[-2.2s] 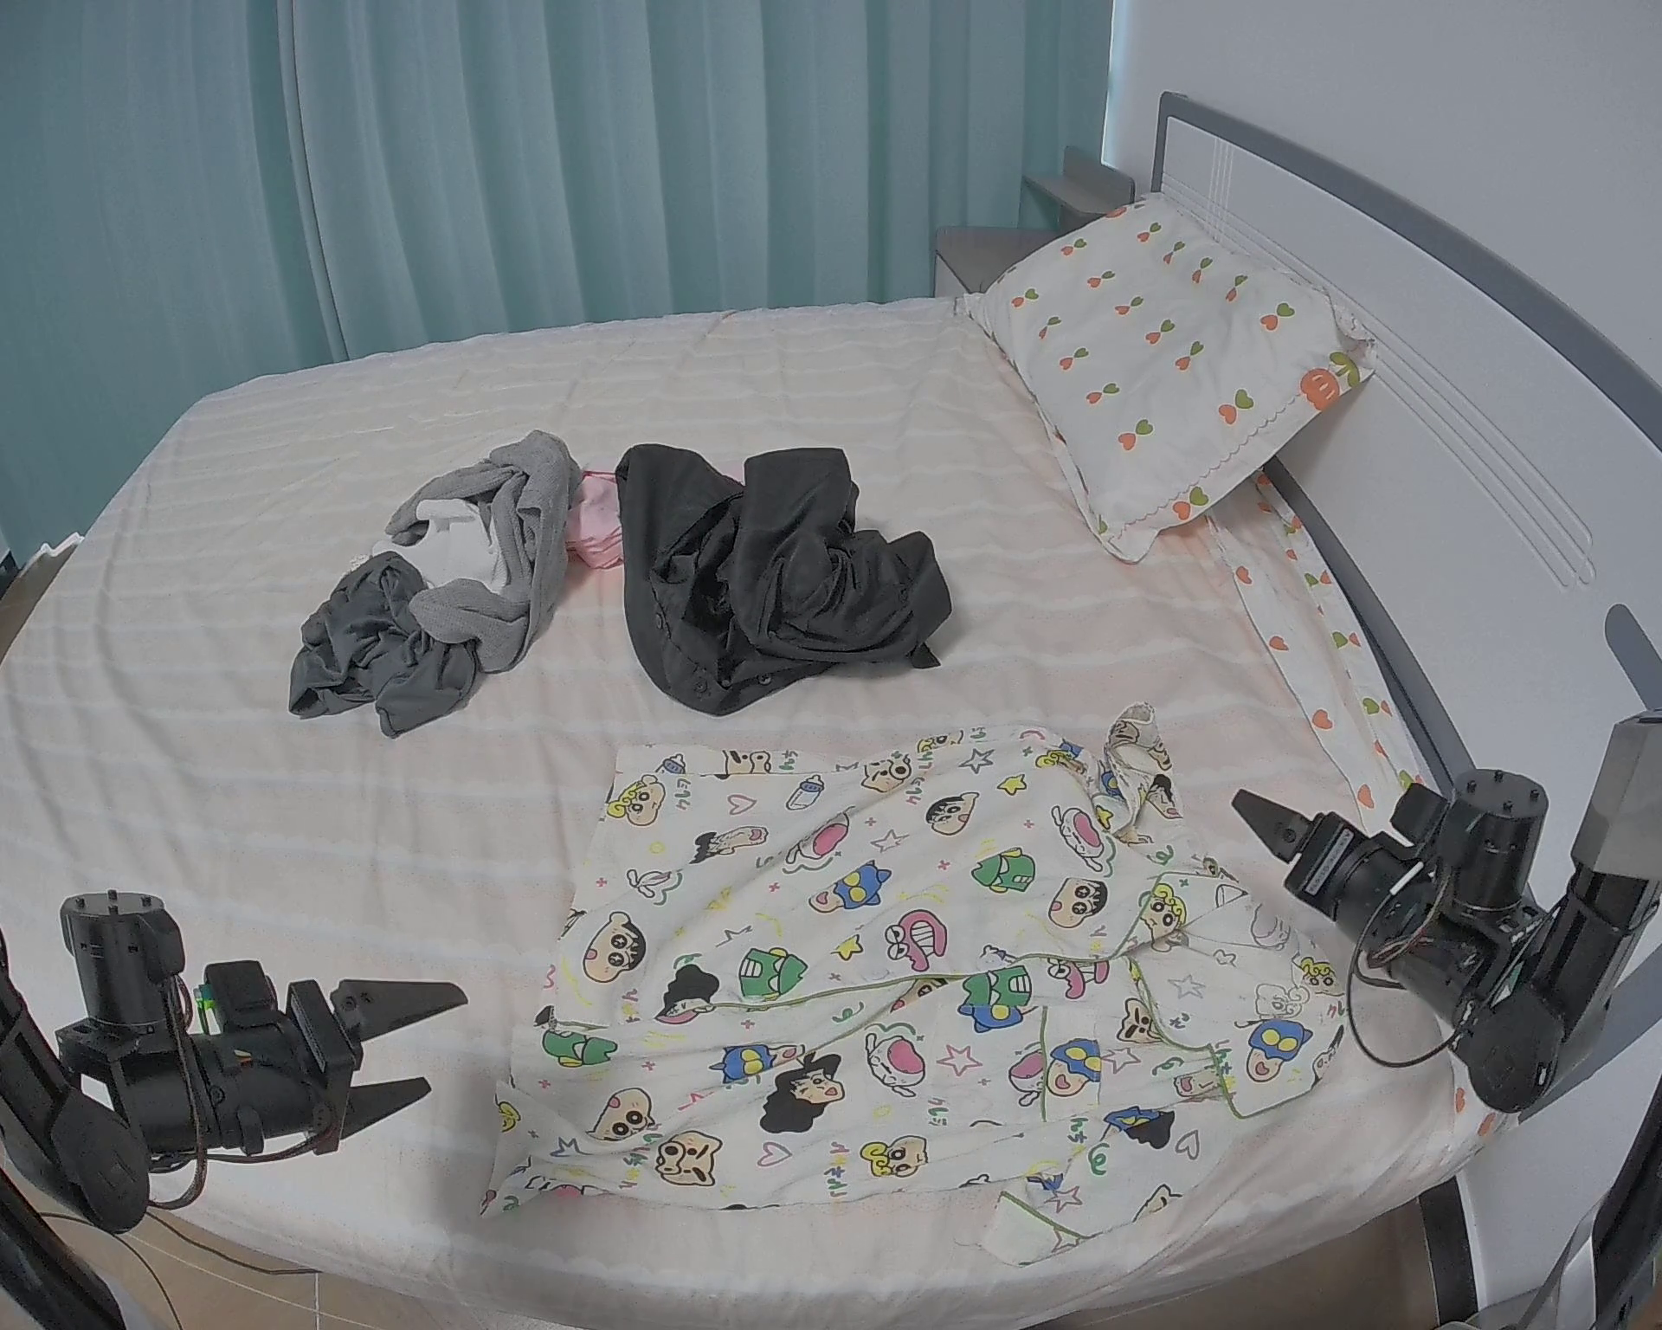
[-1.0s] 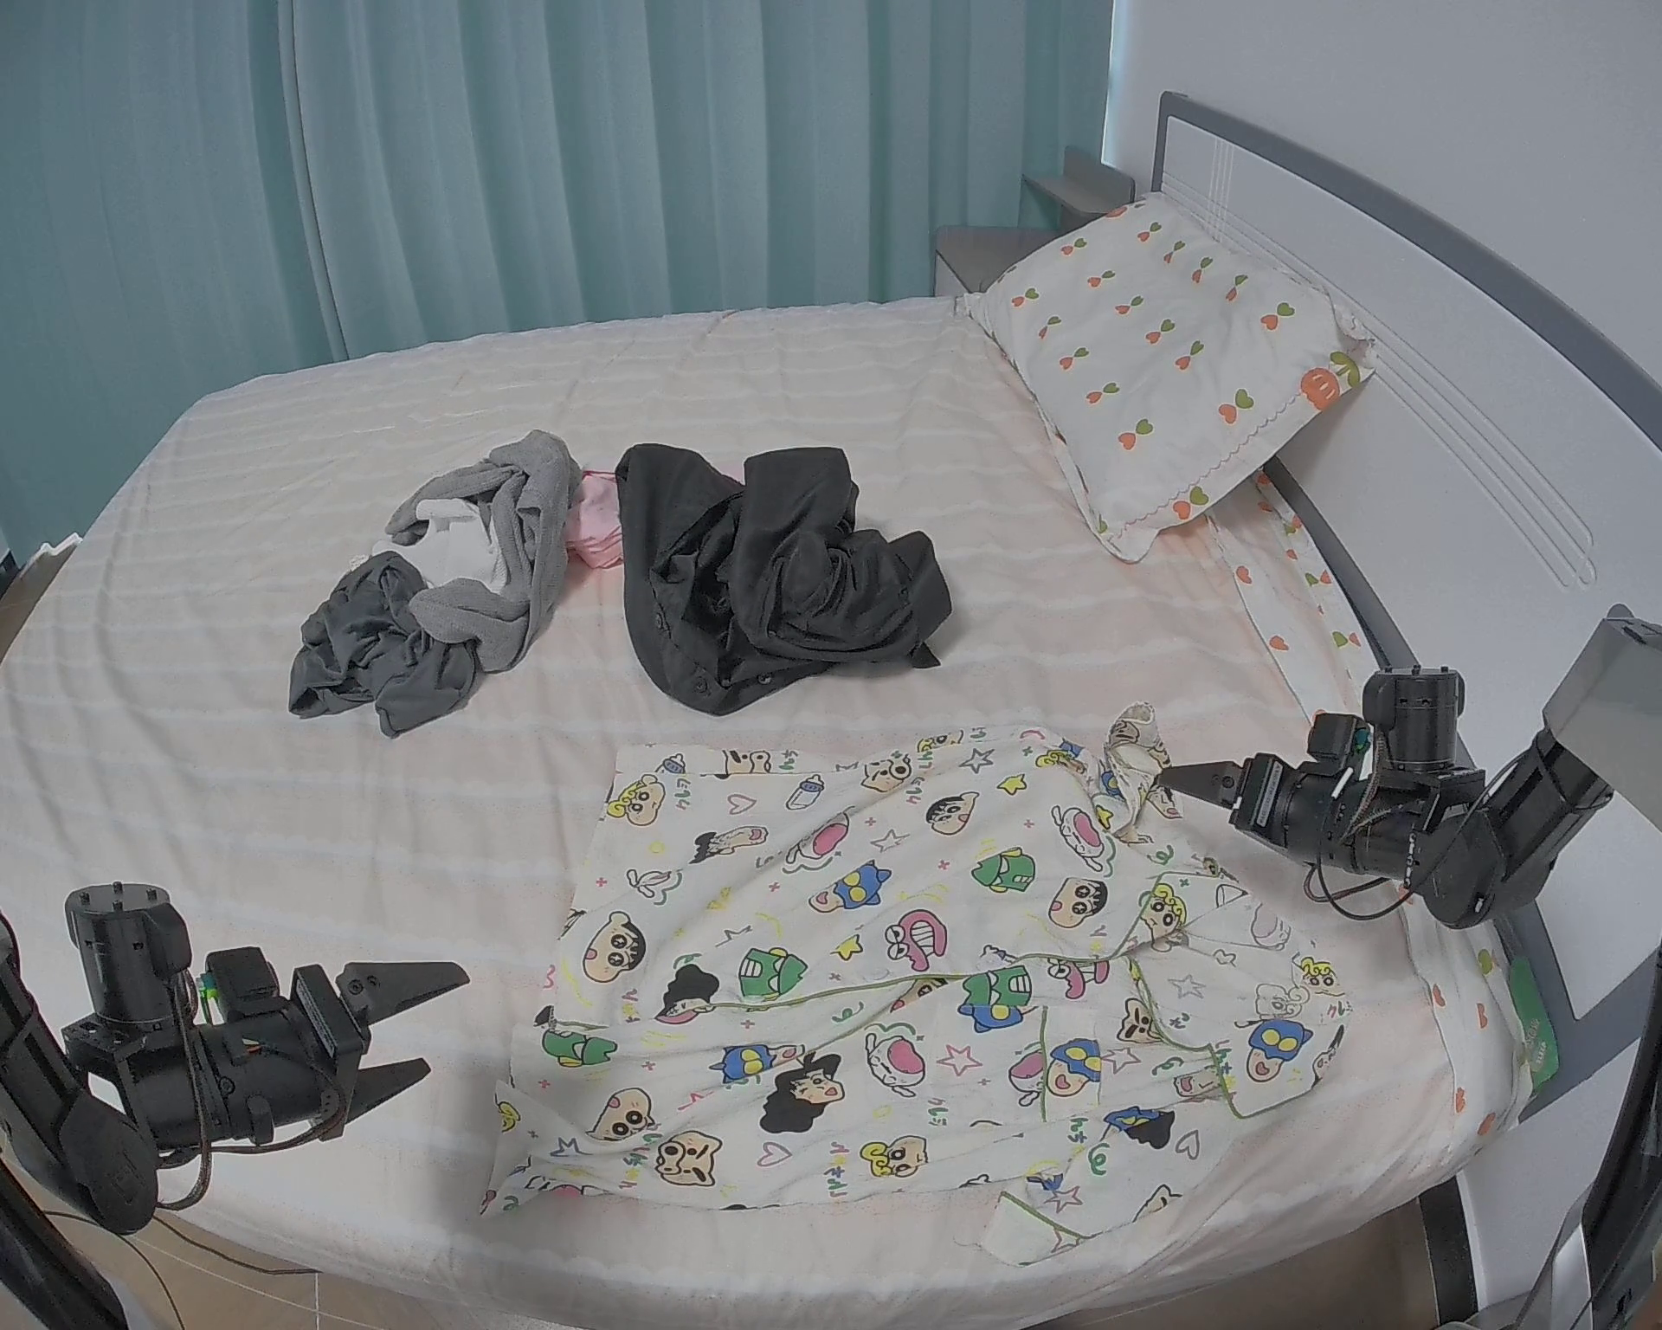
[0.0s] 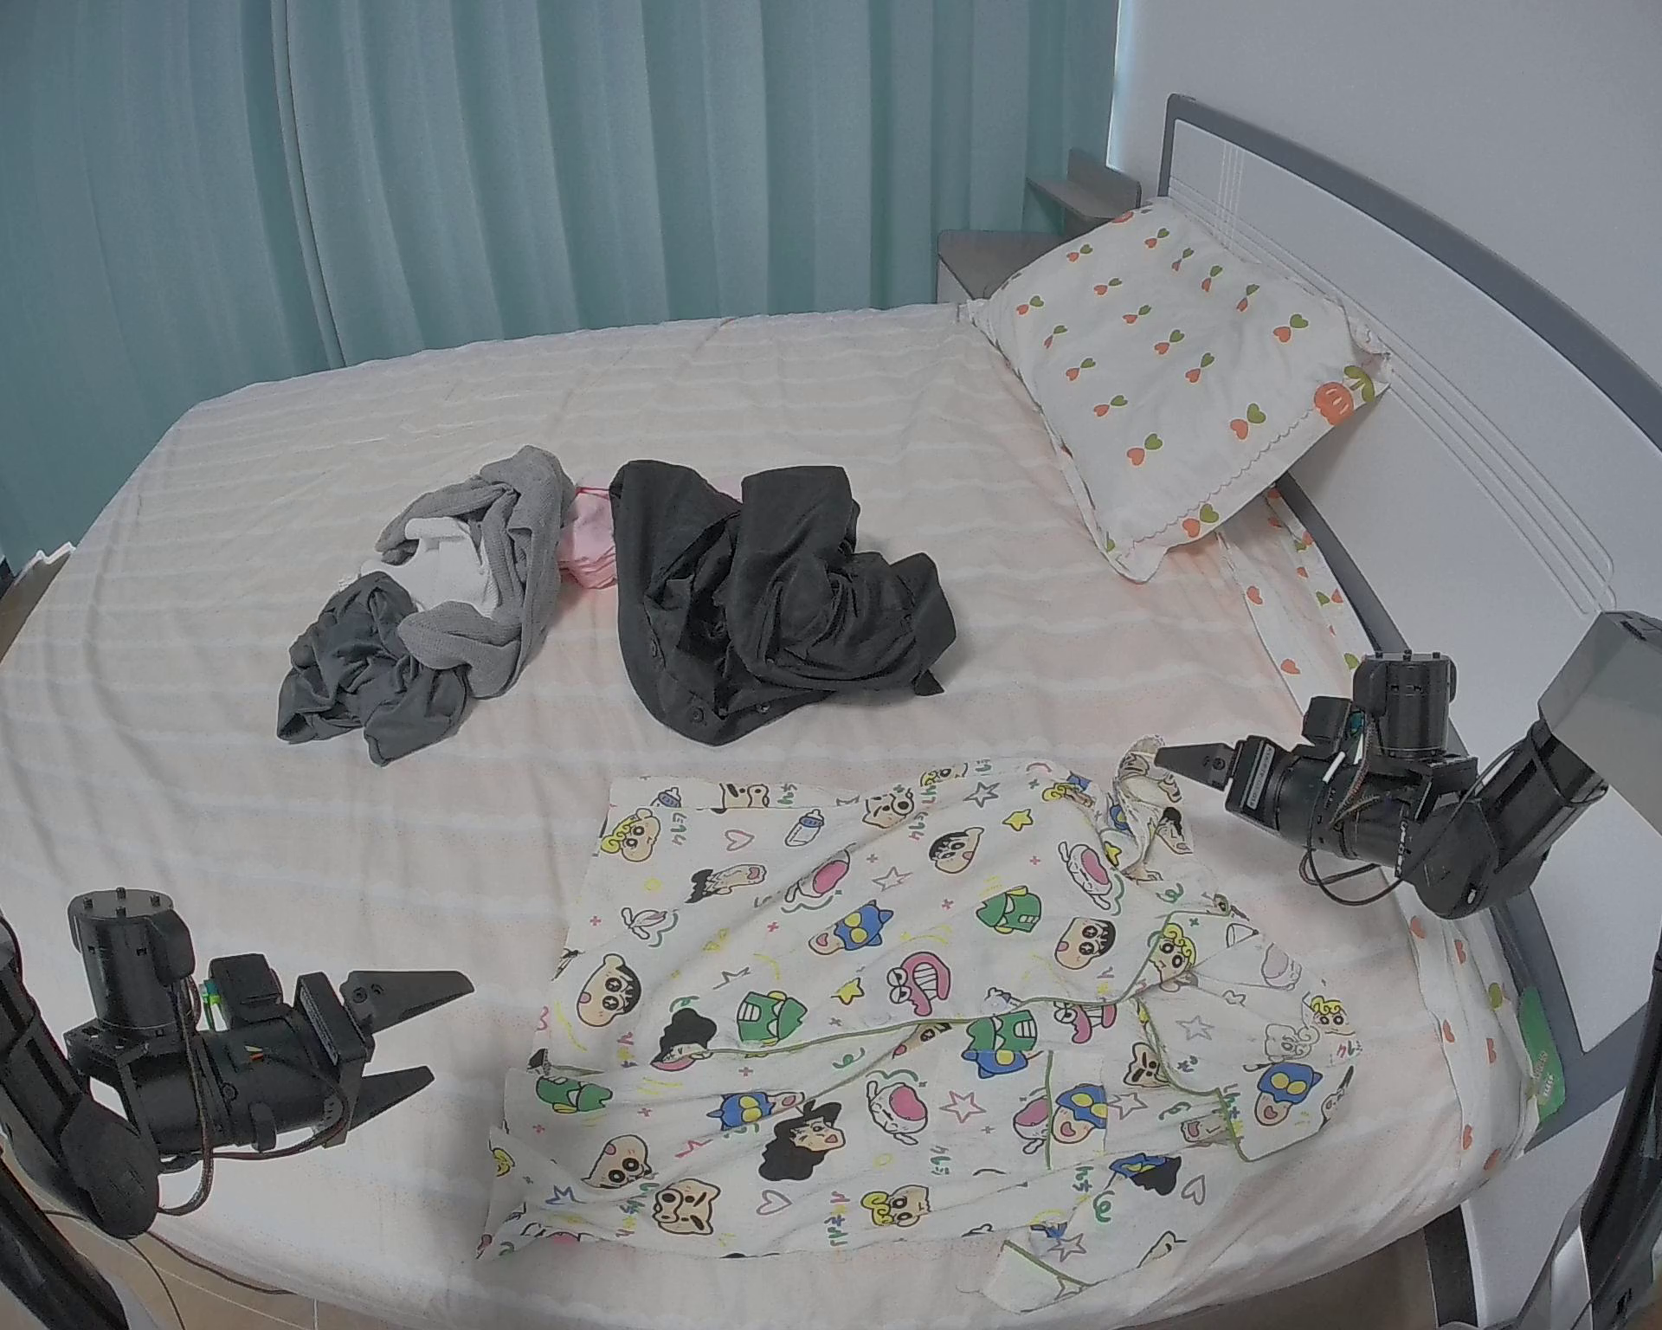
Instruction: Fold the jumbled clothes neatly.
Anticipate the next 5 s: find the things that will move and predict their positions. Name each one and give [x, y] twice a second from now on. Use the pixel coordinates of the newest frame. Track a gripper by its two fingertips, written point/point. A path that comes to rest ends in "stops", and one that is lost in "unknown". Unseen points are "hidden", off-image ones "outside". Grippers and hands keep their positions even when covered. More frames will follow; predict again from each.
robot's right gripper: [1160, 759]/[1233, 798] [1124, 735]/[1199, 773] [1139, 751]/[1234, 764] [1102, 801]/[1214, 823] [1066, 763]/[1172, 807] [1079, 756]/[1169, 798] [1178, 725]/[1183, 727] [1193, 662]/[1196, 666] [1166, 636]/[1228, 714] [1152, 694]/[1213, 784] [1067, 702]/[1130, 790]

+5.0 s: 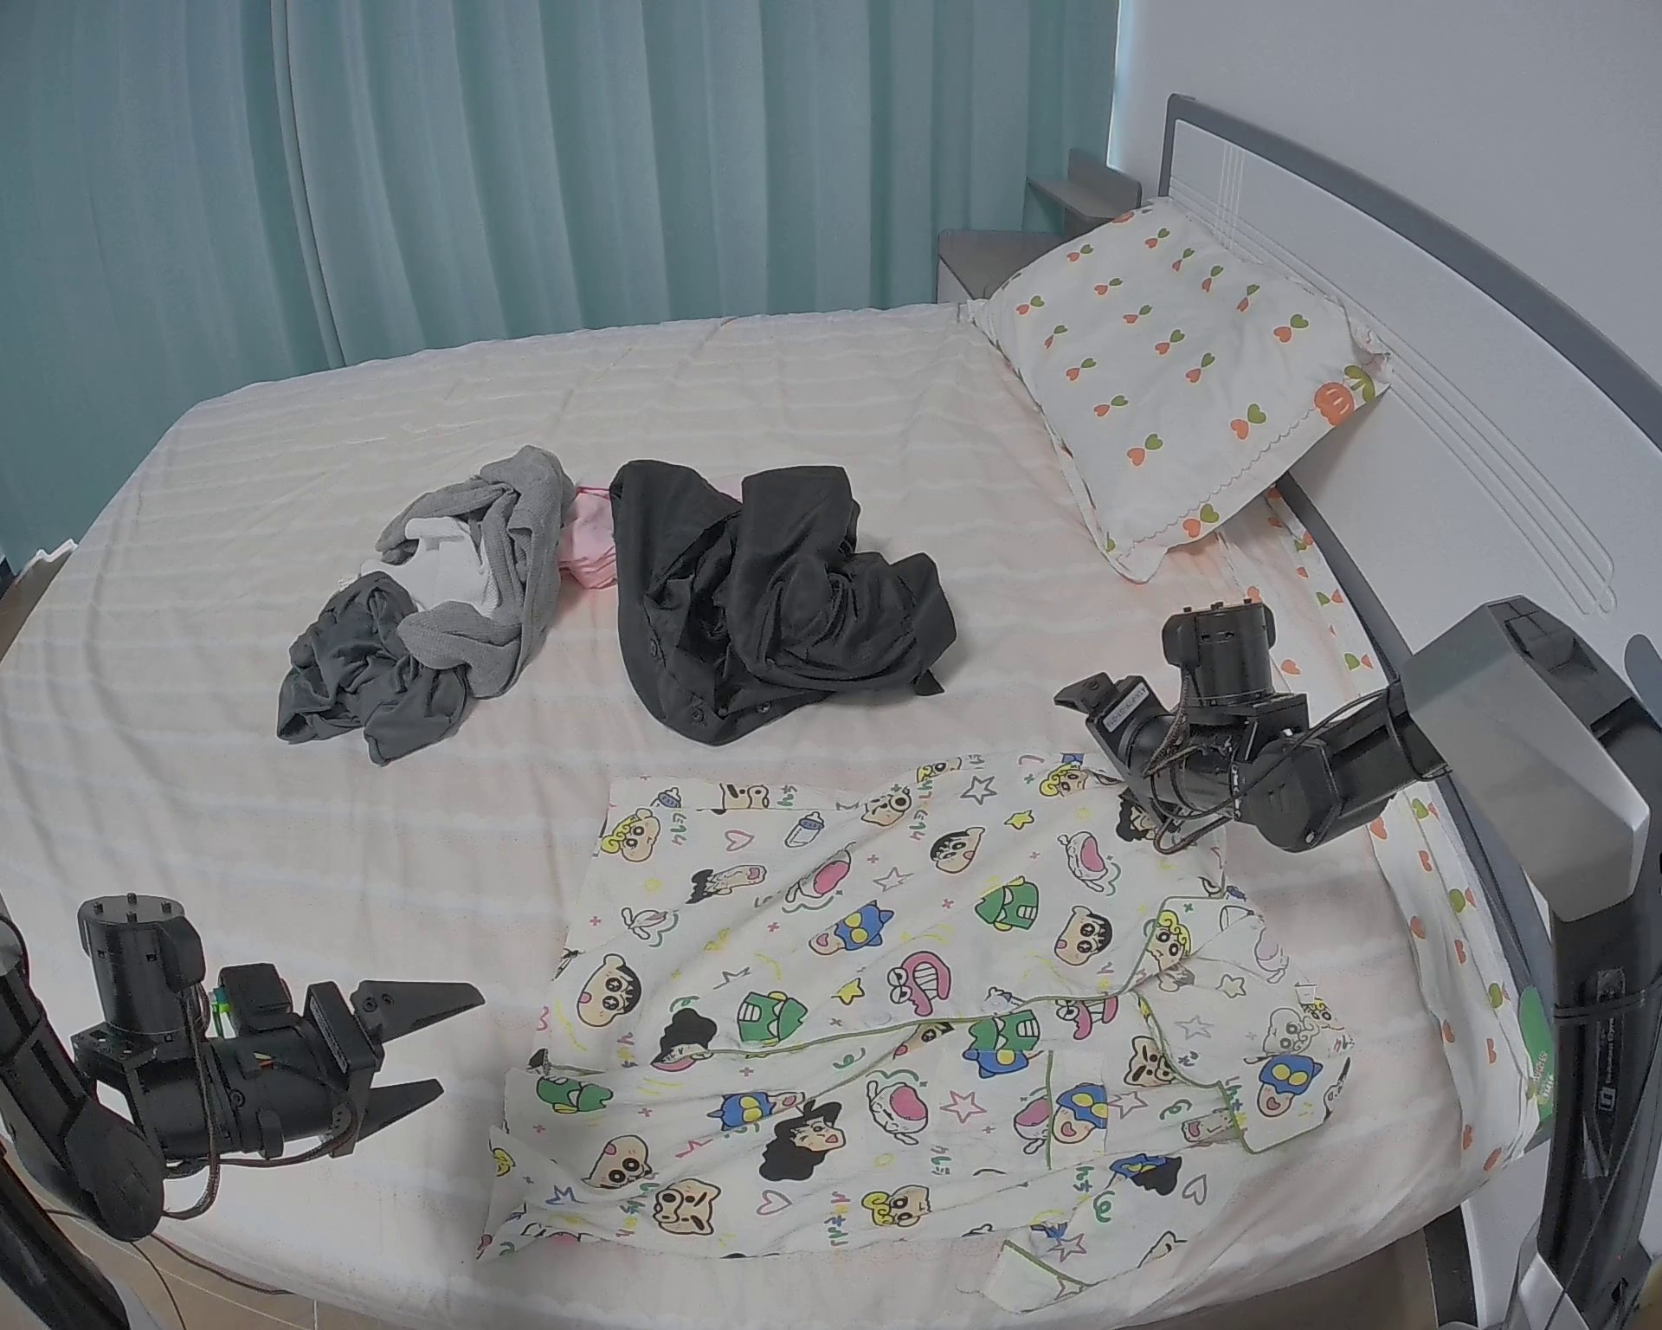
cartoon print pajama shirt: [930, 1018] [930, 1018] [932, 1013] [932, 1013] [932, 1013] [932, 1013] [932, 1013] [932, 1013] [929, 979] [929, 953] [946, 947]
robot's left gripper: [438, 1084]/[475, 996] [439, 1087]/[477, 999] [439, 1087]/[477, 999] [437, 1084]/[473, 995] [429, 1073]/[462, 979] [446, 908]/[507, 824] [476, 974]/[559, 906] [498, 1007]/[587, 938] [503, 1020]/[596, 955] [525, 994]/[622, 929] [524, 967]/[617, 897]
robot's right gripper: [1067, 702]/[1130, 790] [1091, 691]/[1154, 770] [1084, 557]/[1146, 633] [1111, 632]/[1178, 706] [1192, 684]/[1260, 764] [1305, 803]/[1365, 880] [1316, 807]/[1370, 880] [1315, 816]/[1369, 886] [1298, 841]/[1355, 907] [1251, 900]/[1318, 955] [1241, 917]/[1310, 969]

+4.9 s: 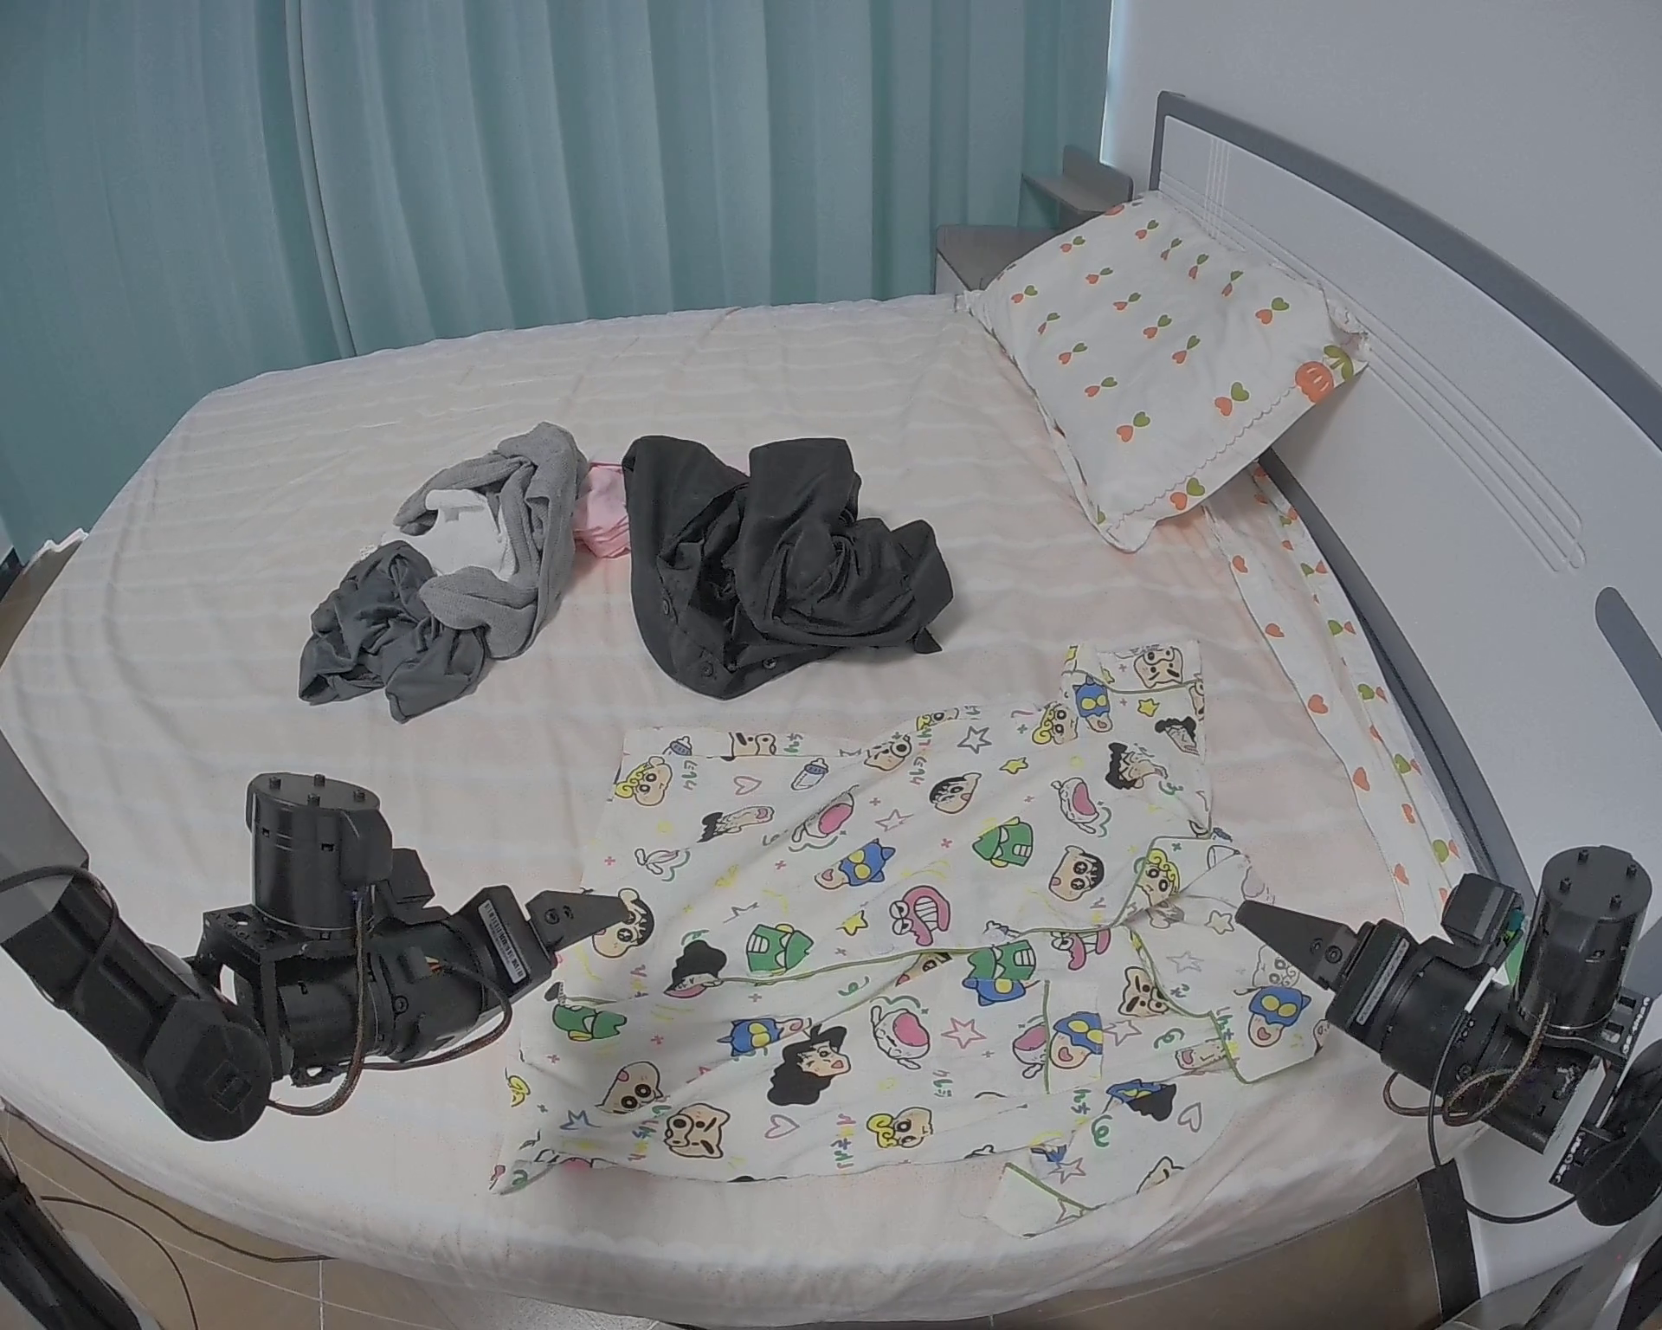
cartoon print pajama shirt: [932, 948] [1001, 944] [1023, 970] [1031, 997] [1031, 997] [1037, 1054] [1039, 1068] [1039, 1068] [1039, 1068] [1037, 1066] [1027, 1059]
robot's left gripper: [524, 979]/[619, 911] [522, 933]/[613, 860] [547, 917]/[639, 847] [578, 900]/[670, 831] [619, 858]/[716, 795] [639, 851]/[739, 792] [680, 874]/[782, 834] [715, 878]/[819, 842] [716, 886]/[820, 855] [760, 871]/[766, 869] [732, 829]/[736, 827]
robot's right gripper: [1245, 912]/[1314, 965] [1239, 924]/[1309, 975] [1238, 926]/[1308, 976] [1234, 930]/[1305, 979] [1229, 938]/[1302, 986] [1229, 939]/[1301, 986] [1218, 951]/[1295, 995] stops

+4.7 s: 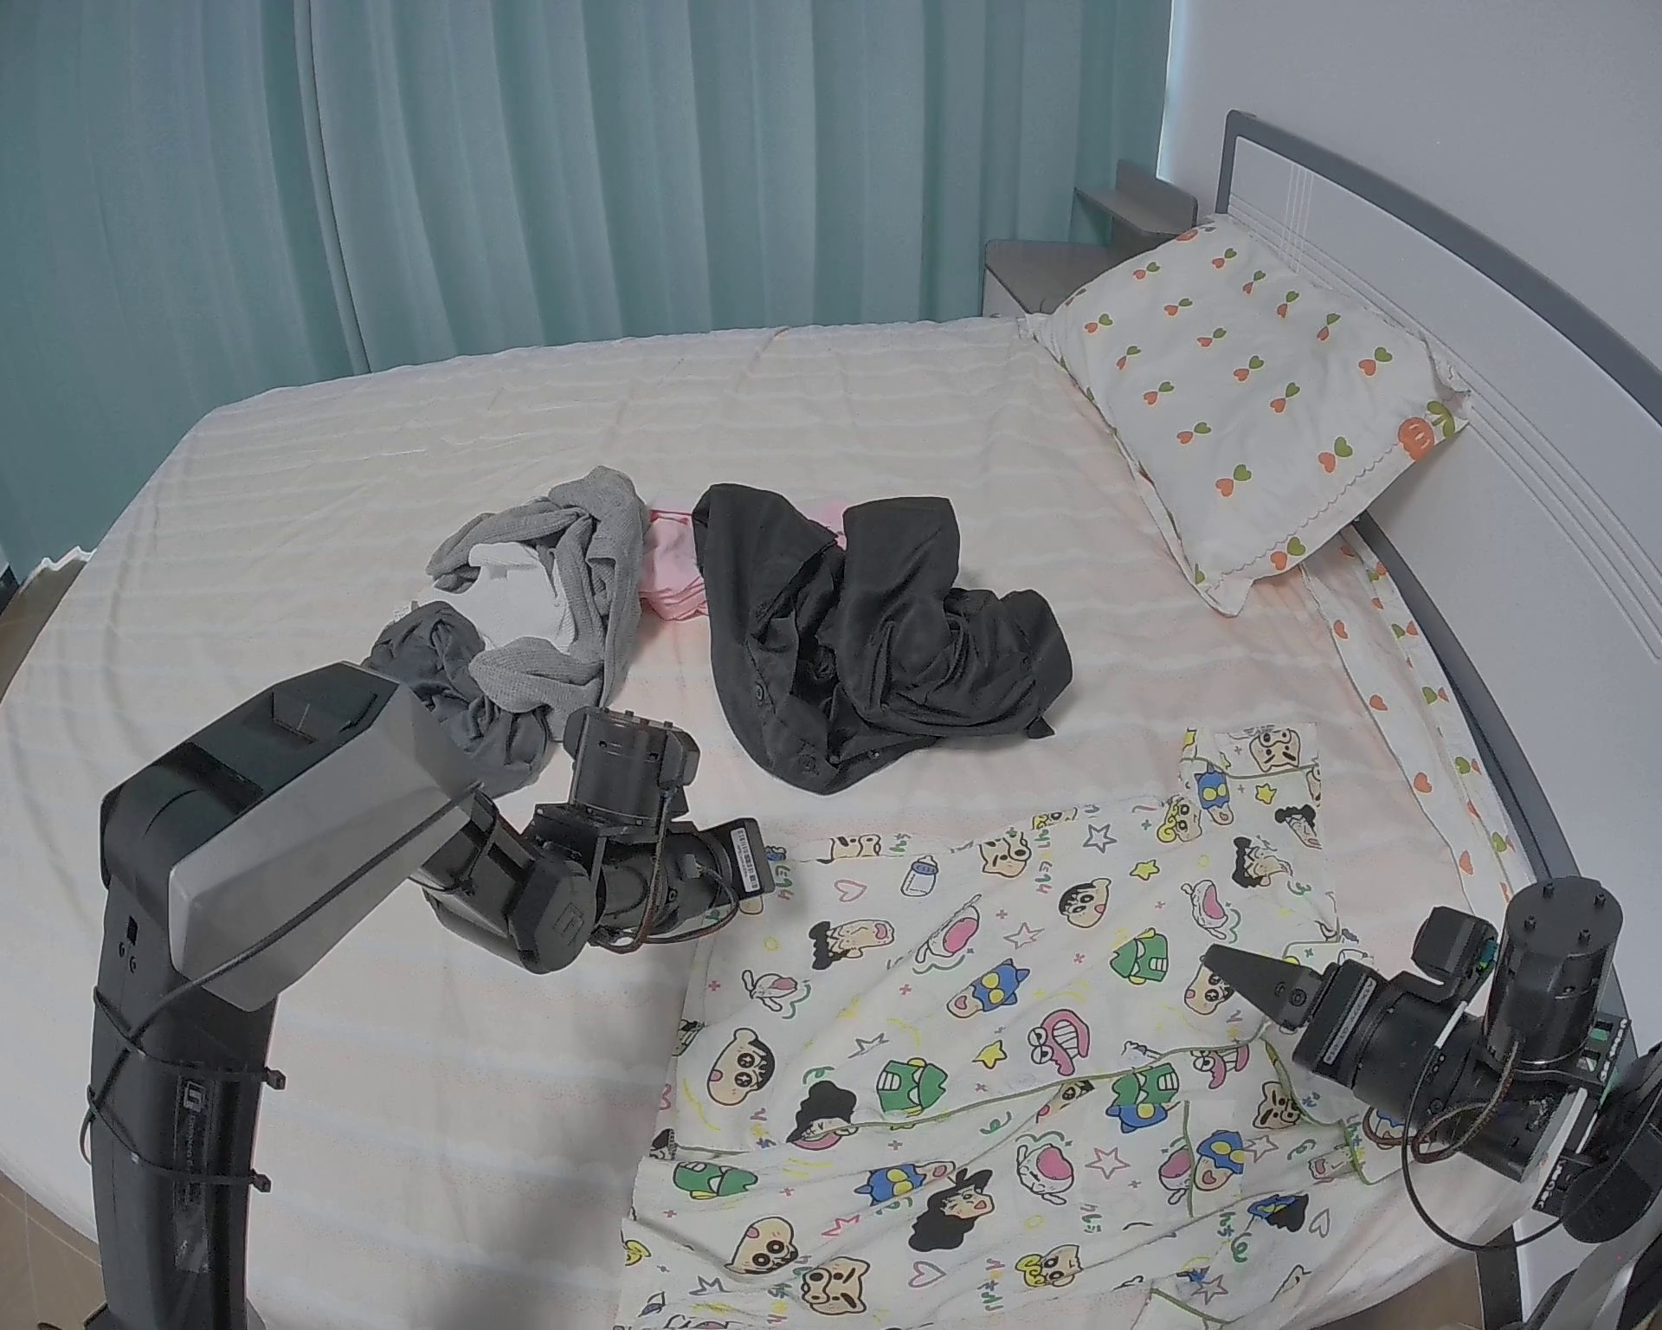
cartoon print pajama shirt: [1036, 1065] [1021, 1055] [1005, 1044] [989, 1042] [989, 1044] [987, 1023] [987, 971] [987, 920] stops
robot's left gripper: [751, 867]/[756, 866] [714, 798]/[719, 796] [681, 756]/[686, 754] [645, 749]/[649, 747] [596, 798]/[690, 755] [612, 914]/[718, 868] [629, 1020]/[749, 981] [629, 1069]/[753, 1054] [627, 1111]/[747, 1119] [624, 1161]/[736, 1142] [617, 1189]/[714, 1132]
robot's right gripper: [1214, 955]/[1293, 999] [1214, 955]/[1293, 999] [1214, 956]/[1293, 1000] [1214, 957]/[1293, 1001] [1216, 959]/[1295, 1003] [1234, 956]/[1313, 1001] [1268, 946]/[1350, 986] stops

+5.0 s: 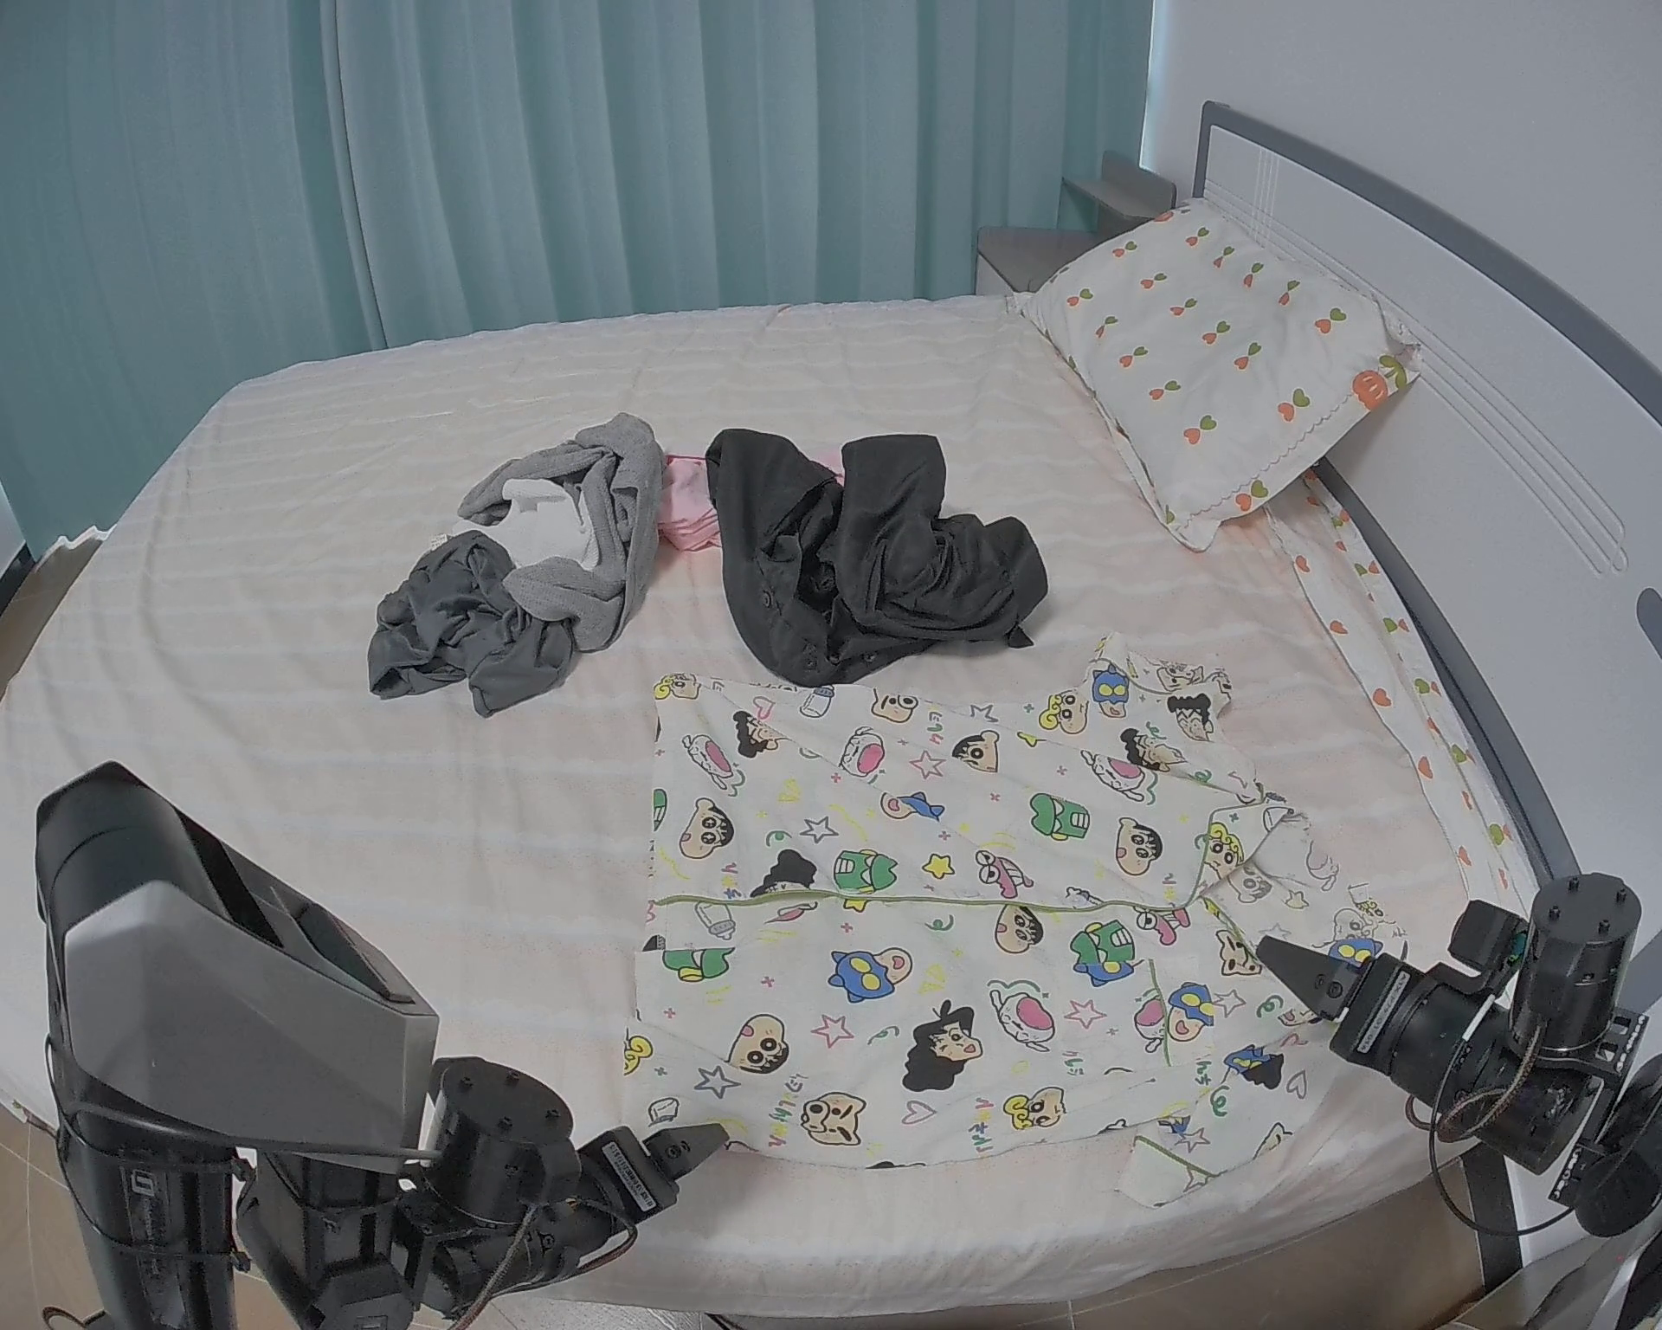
cartoon print pajama shirt: [987, 920] [987, 920] [987, 920] [987, 920] [987, 920] [987, 920] [981, 920] [974, 923] [969, 927] [968, 914] [966, 872]
robot's left gripper: [617, 1189]/[714, 1132] [637, 1167]/[736, 1109] [664, 1154]/[671, 1149] [627, 1173]/[632, 1171] [600, 1156]/[713, 1118] [613, 1134]/[718, 1120] [634, 1155]/[641, 1155] [603, 1186]/[610, 1187] [556, 1164]/[685, 1180] [581, 1138]/[703, 1116] [584, 1118]/[700, 1084]
robot's right gripper: [1266, 945]/[1350, 983] [1262, 948]/[1346, 985] [1265, 944]/[1348, 981] [1265, 943]/[1348, 980] [1265, 943]/[1348, 979] [1265, 943]/[1347, 980] [1265, 943]/[1347, 980] [1265, 942]/[1348, 979] [1267, 941]/[1350, 979] [1322, 926]/[1397, 967] [1285, 1036]/[1359, 1055]

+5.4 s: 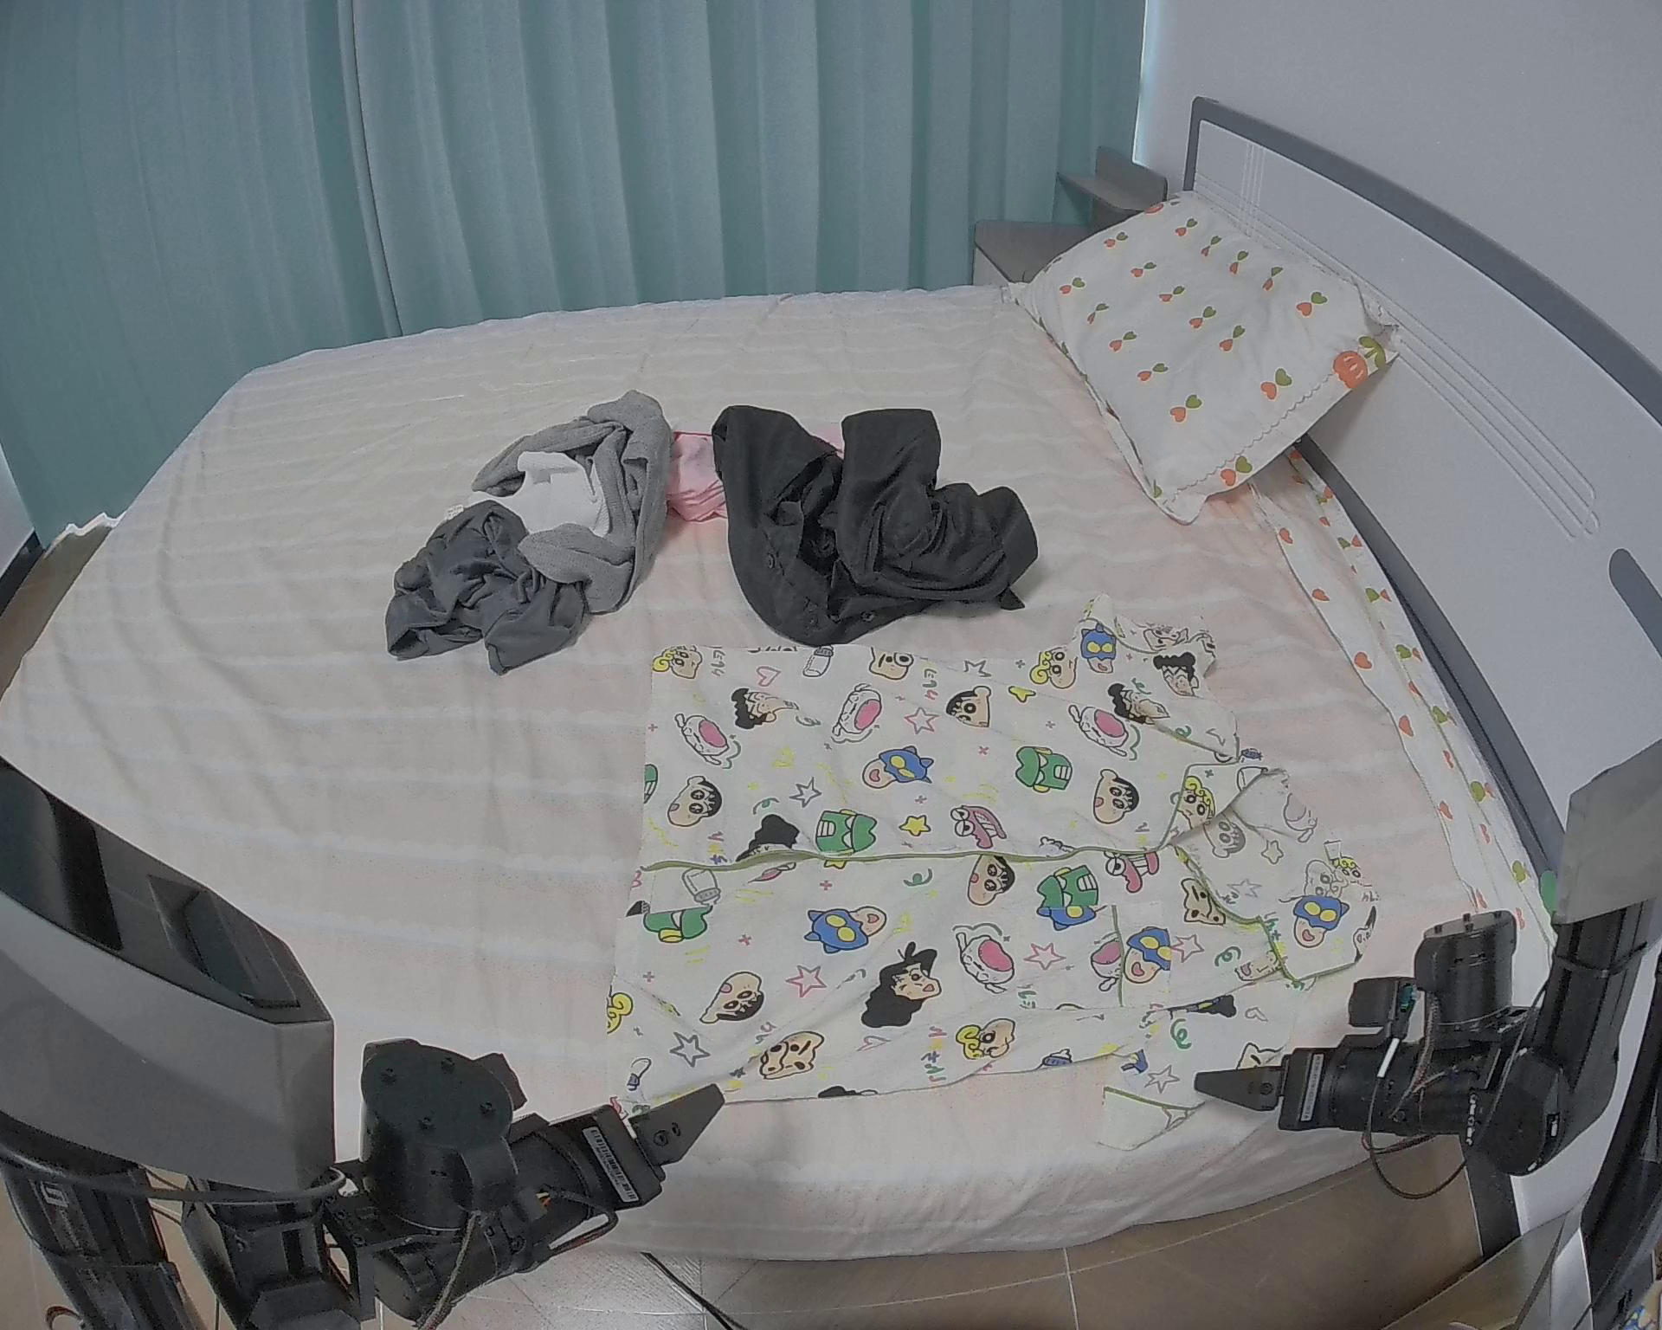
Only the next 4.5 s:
robot's left gripper: [597, 1127]/[710, 1092] [596, 1129]/[709, 1095] [596, 1130]/[709, 1096] [595, 1132]/[709, 1098] [595, 1133]/[709, 1099] [595, 1133]/[709, 1100] [595, 1136]/[709, 1102] [596, 1142]/[710, 1109] [605, 1159]/[720, 1129] [642, 1188]/[764, 1168]
robot's right gripper: [1201, 1079]/[1282, 1078] [1191, 1056]/[1242, 1054] [1245, 1036]/[1248, 1036] [1260, 1007]/[1264, 1007] [1302, 995]/[1307, 996] [1252, 1038]/[1351, 1045] [1310, 1032]/[1392, 1048] [1267, 1107]/[1352, 1100] [1221, 1125]/[1315, 1116] [1231, 1141]/[1324, 1130]

